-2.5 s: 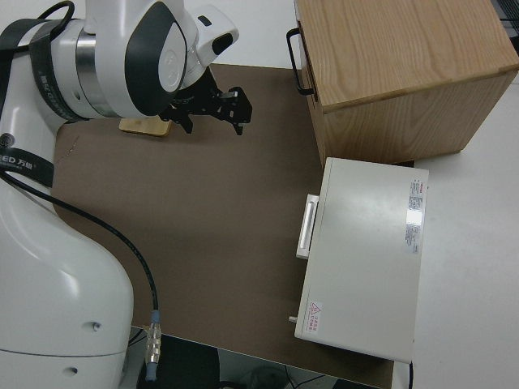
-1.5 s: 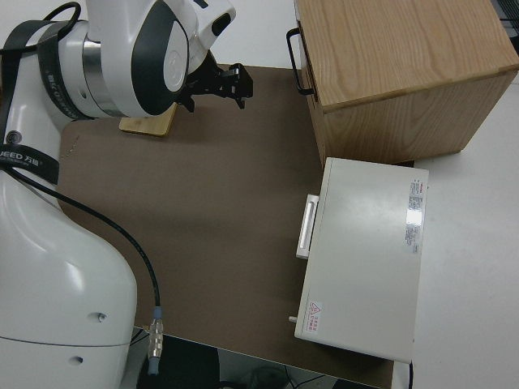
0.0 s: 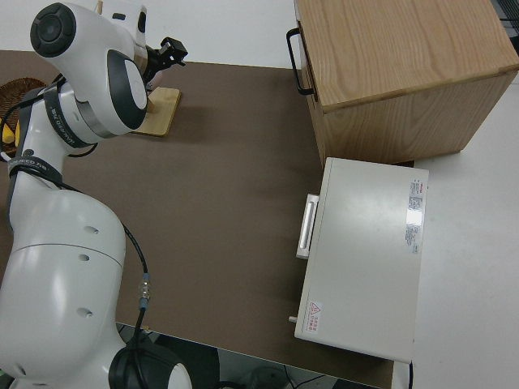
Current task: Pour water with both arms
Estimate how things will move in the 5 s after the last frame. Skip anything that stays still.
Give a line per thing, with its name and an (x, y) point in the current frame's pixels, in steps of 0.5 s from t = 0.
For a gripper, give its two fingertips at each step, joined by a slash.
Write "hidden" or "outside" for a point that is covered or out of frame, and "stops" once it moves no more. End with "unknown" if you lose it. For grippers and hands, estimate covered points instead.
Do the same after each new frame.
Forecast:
robot's right gripper: (184, 63)/(153, 87) (173, 58)/(149, 87) (166, 52)/(145, 82) (163, 46)/(142, 75) (157, 50)/(135, 77) (152, 58)/(131, 83) (152, 64)/(137, 82) (149, 65)/(139, 78) (150, 68)/(142, 78) (149, 69)/(143, 77) (148, 70)/(145, 73)

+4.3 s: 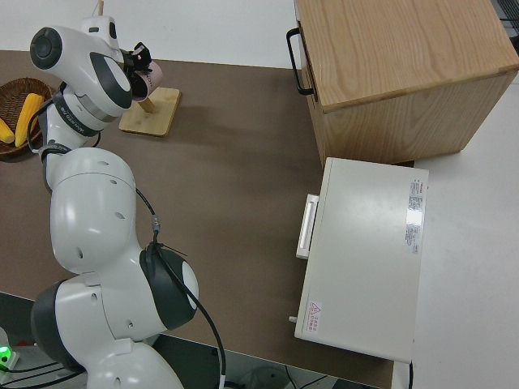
pink mug: (144, 80) (143, 81) (142, 81) (141, 82) (141, 81) (141, 80) (142, 80) (143, 80) (146, 80) (149, 82) (157, 83)
robot's right gripper: (149, 69)/(143, 77) (148, 70)/(144, 75) (148, 70)/(146, 73) (148, 70)/(147, 71) (148, 70)/(147, 71) (148, 68)/(147, 70) (149, 66)/(148, 68) (150, 67)/(149, 68) (152, 68)/(151, 69) (154, 71)/(153, 73) (162, 71)/(161, 72)

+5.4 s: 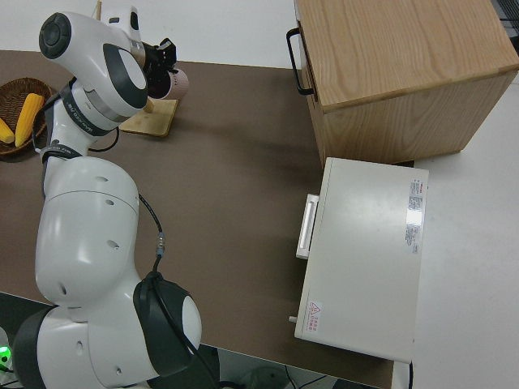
pink mug: (168, 84) (182, 96) (169, 108) (116, 119) (76, 132) (57, 148) (62, 151) (67, 153) (67, 157) stops
robot's right gripper: (175, 71)/(173, 72) (196, 71)/(195, 73) (202, 105)/(200, 106) (146, 122)/(144, 122) (91, 135)/(89, 134) (70, 155)/(68, 155) (73, 167)/(72, 166) (75, 166)/(73, 165) (74, 169)/(73, 168) (75, 167)/(74, 166) (78, 167)/(75, 164)

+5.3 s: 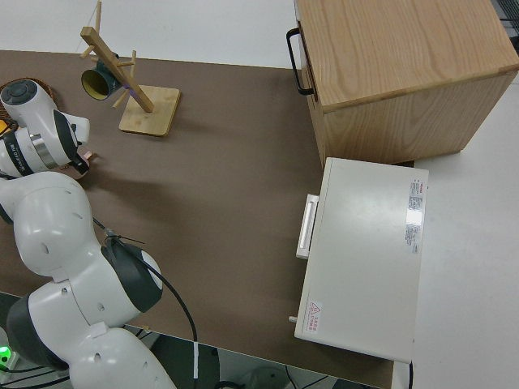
robot's left gripper: outside outside outside outside outside (13, 167)/(0, 161) (26, 178)/(14, 171) (37, 186)/(25, 179) stops
robot's right gripper: (83, 171)/(70, 159) (84, 172)/(64, 152) (75, 163)/(55, 142) (98, 148)/(73, 134) (161, 115)/(127, 119) (227, 87)/(189, 98) (264, 98)/(221, 102) (258, 126)/(213, 130) (252, 129)/(206, 133) (248, 124)/(201, 129) (248, 124)/(201, 129)

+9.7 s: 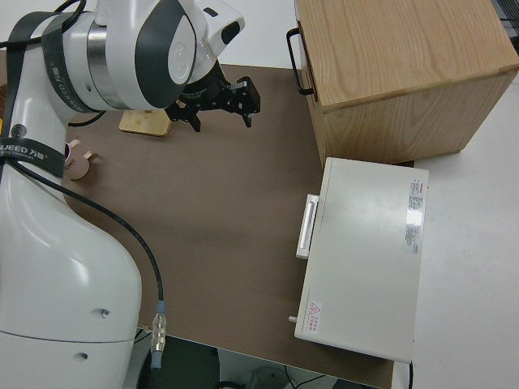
robot's left gripper: (32, 179)/(19, 172) (31, 180)/(18, 173) (17, 167)/(2, 163) outside outside outside outside outside outside outside outside

